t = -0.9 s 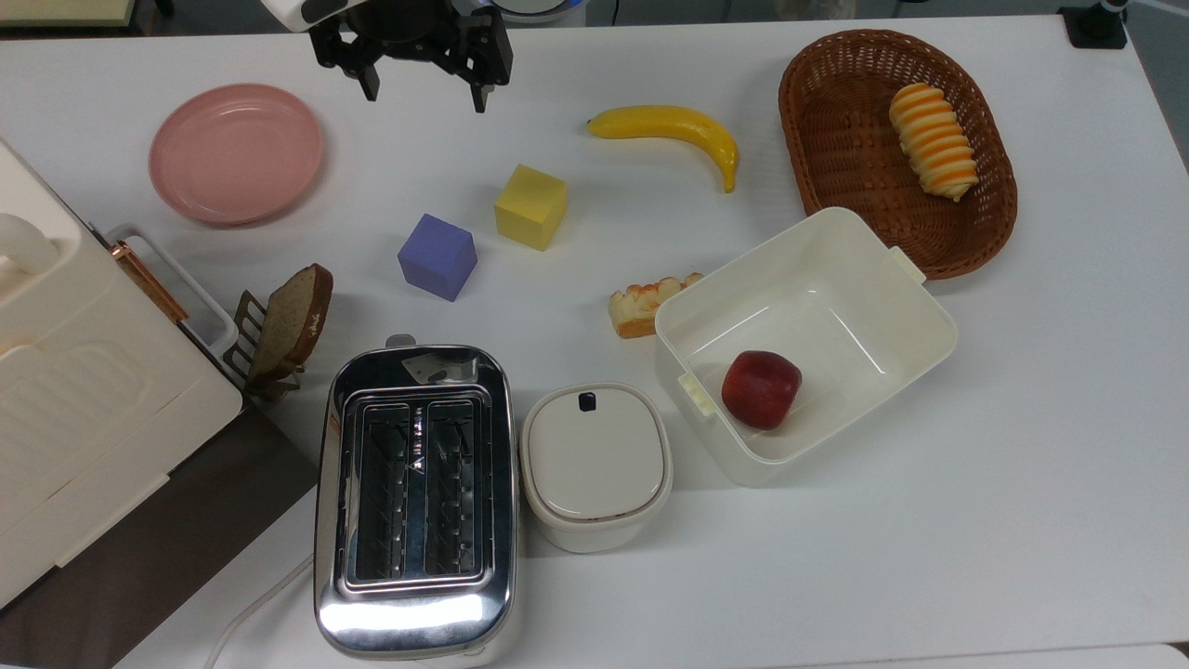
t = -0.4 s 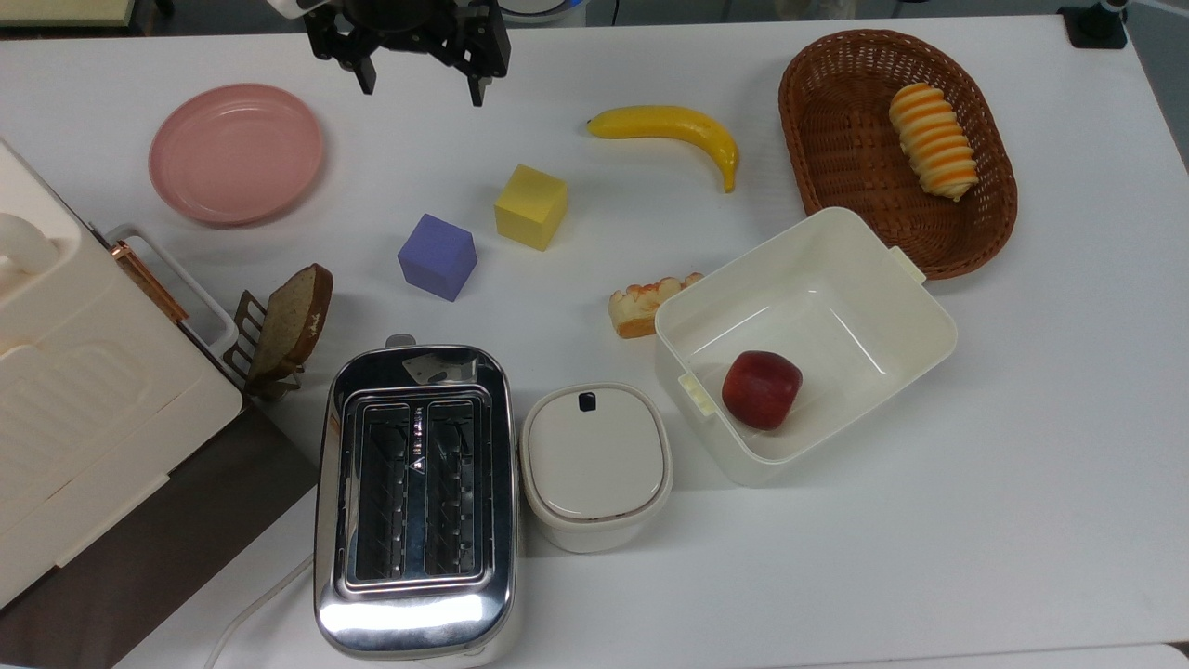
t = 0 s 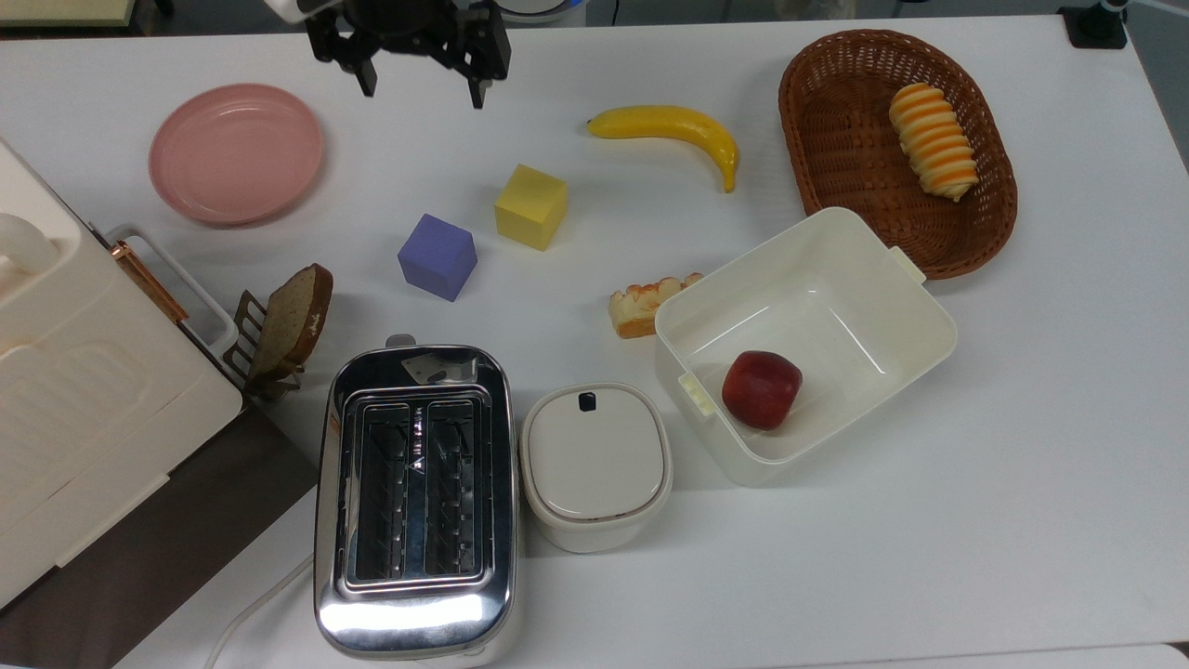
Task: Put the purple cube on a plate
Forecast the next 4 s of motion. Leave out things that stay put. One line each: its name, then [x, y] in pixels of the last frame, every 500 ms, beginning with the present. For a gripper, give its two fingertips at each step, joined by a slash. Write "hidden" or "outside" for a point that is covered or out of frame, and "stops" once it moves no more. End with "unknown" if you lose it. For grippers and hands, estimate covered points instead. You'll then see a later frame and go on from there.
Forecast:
purple cube: [437, 256] [437, 256] [437, 256] [437, 256] [441, 260] [435, 246] [343, 193] [239, 166] [220, 165]
gripper: [375, 88]/[475, 98] [366, 127]/[456, 147] [354, 201]/[431, 227] [388, 249]/[460, 281] [410, 256]/[475, 285] [420, 263]/[465, 282] [315, 192]/[364, 204] [206, 174]/[253, 183] [179, 164]/[255, 179]

